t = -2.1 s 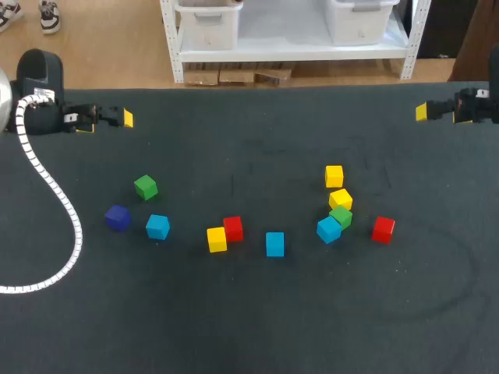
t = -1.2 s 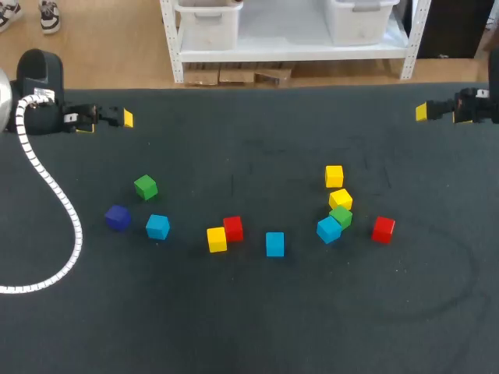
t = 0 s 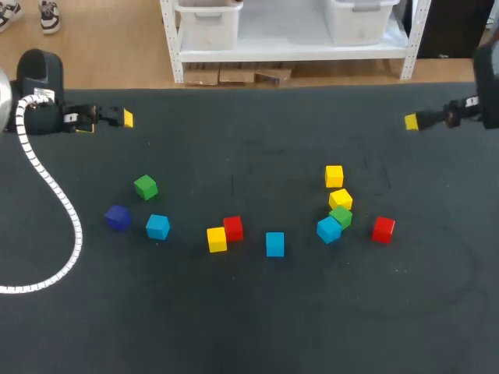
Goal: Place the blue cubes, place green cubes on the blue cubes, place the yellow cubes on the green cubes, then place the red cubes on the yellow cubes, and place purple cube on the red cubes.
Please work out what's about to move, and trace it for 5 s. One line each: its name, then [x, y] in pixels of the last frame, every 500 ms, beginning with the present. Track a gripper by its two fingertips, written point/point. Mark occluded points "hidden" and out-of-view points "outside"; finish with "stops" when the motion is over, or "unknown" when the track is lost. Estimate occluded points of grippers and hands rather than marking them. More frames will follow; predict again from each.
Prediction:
robot's right gripper: [409, 124]/[443, 116] [395, 152]/[418, 122] [387, 197]/[391, 152] [394, 200]/[379, 152] [380, 197]/[360, 155] [343, 211]/[334, 166] [305, 244]/[300, 197] [287, 257]/[286, 214] [284, 265]/[283, 223] [280, 260]/[279, 231] [280, 250]/[280, 236]

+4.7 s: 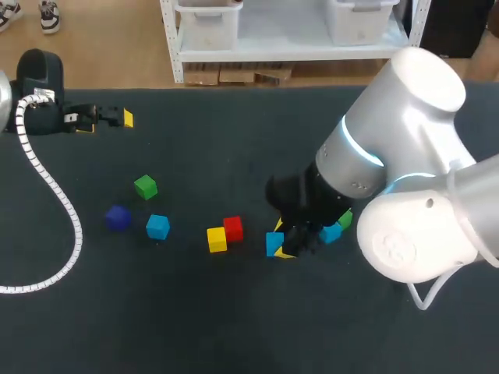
light blue cube: [275, 245] [272, 235] [274, 207] [270, 195] [262, 189] [257, 188] stops
robot's right gripper: [281, 254]/[280, 235] [278, 242]/[278, 228] [281, 212]/[280, 198] [276, 203]/[276, 190] [267, 195]/[267, 183] [262, 194]/[262, 182] [261, 193]/[261, 181] [260, 193]/[260, 181] [260, 194]/[261, 182] [261, 202]/[262, 172] [271, 199]/[270, 163]

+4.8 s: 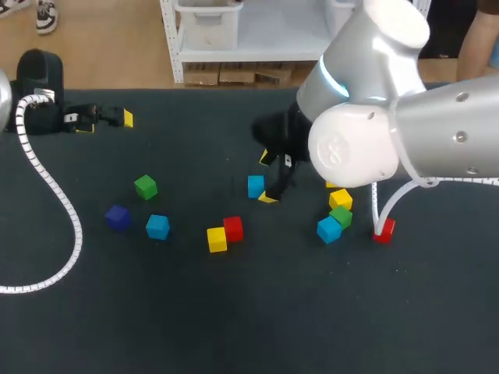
light blue cube: [329, 230] [329, 230] [329, 230] [329, 230] [329, 230] [329, 230] [328, 232] [319, 221] [311, 210] [298, 198] [286, 192]
robot's right gripper: [264, 199]/[265, 165] [290, 206]/[283, 168] [316, 227]/[290, 189] [335, 240]/[304, 204] [347, 249]/[317, 215] [342, 237]/[326, 220] [337, 235]/[326, 222] [333, 232]/[322, 220] [321, 216]/[314, 203] [300, 203]/[297, 190] [289, 197]/[288, 185]

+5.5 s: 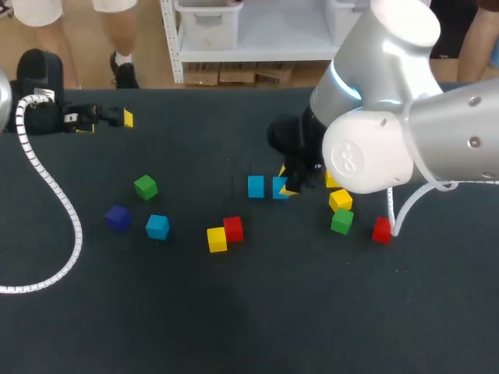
robot's left gripper: [92, 127]/[128, 123] [92, 127]/[128, 123] [92, 127]/[128, 123] [92, 127]/[128, 123] [92, 127]/[128, 123] [92, 127]/[128, 123] [92, 127]/[128, 123] [92, 127]/[128, 123] [92, 127]/[128, 123] [92, 127]/[128, 124] [83, 129]/[109, 146]
robot's right gripper: [285, 192]/[284, 180] [283, 191]/[283, 179] [283, 191]/[282, 179] [283, 191]/[283, 179] [284, 196]/[283, 175] [289, 194]/[287, 160] [319, 184]/[317, 147] [368, 193]/[365, 154] [403, 201]/[401, 160] [412, 202]/[408, 161] [411, 202]/[408, 161]

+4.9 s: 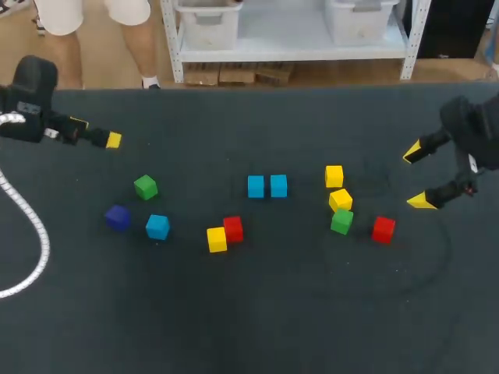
robot's left gripper: [85, 129]/[115, 142] [87, 128]/[99, 160] [97, 124]/[91, 164] [109, 128]/[97, 168] [129, 151]/[109, 192] [137, 164]/[117, 203] [146, 180]/[130, 220] [154, 189]/[142, 229] [150, 197]/[139, 236] [156, 214]/[150, 234] [155, 213]/[148, 236]

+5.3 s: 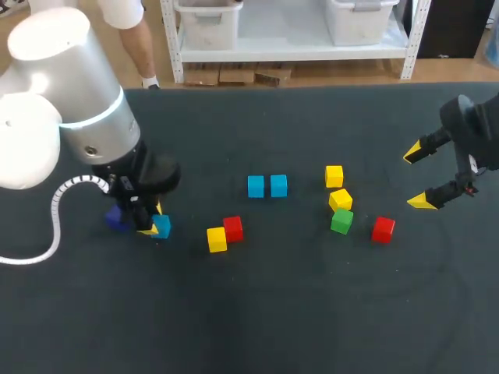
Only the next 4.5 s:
light blue cube: [160, 227] [167, 205] [200, 189] [214, 187] [228, 185] stops
robot's left gripper: [156, 218]/[153, 231] [163, 197]/[160, 210] [195, 180]/[192, 193] [215, 178]/[213, 189] [225, 178]/[224, 189] [226, 179]/[226, 190] stops

